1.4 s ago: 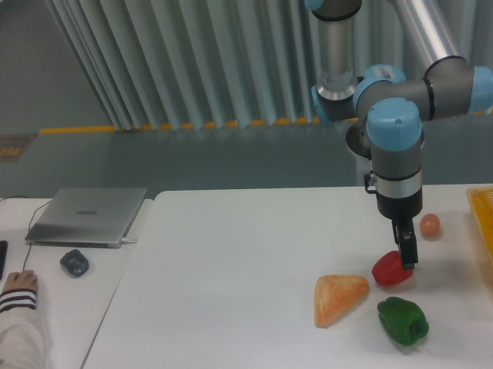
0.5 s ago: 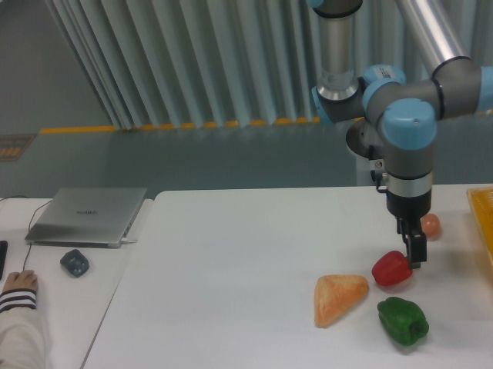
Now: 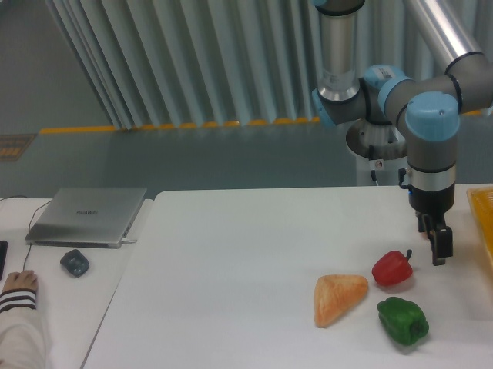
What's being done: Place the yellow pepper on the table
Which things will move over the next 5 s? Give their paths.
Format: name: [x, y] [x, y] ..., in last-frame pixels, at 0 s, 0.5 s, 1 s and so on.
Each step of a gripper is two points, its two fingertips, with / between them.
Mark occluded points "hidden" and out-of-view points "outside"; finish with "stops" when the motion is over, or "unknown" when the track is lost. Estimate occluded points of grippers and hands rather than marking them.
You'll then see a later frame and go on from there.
gripper: [443, 261]/[427, 231] [473, 254]/[459, 222] outside/[491, 207] outside outside outside outside outside outside outside outside

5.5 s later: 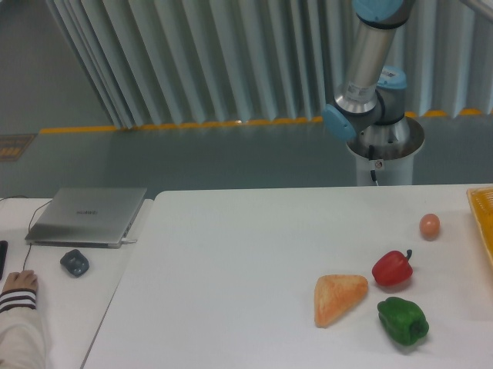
yellow bell pepper: hidden hidden hidden hidden hidden hidden [461, 231] [457, 236] [460, 240] [438, 248] [428, 245]
gripper: outside outside outside outside outside outside [478, 227]/[464, 209] [460, 241]/[443, 224] [470, 244]/[452, 228] [443, 254]/[425, 238] [451, 259]/[420, 231]

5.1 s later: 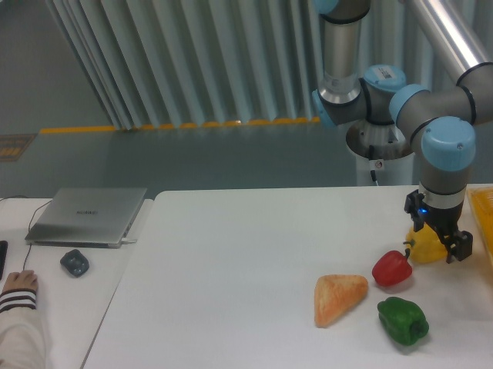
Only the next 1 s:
gripper: [451, 259]/[420, 231] [459, 263]/[426, 236] [454, 249]/[434, 218]

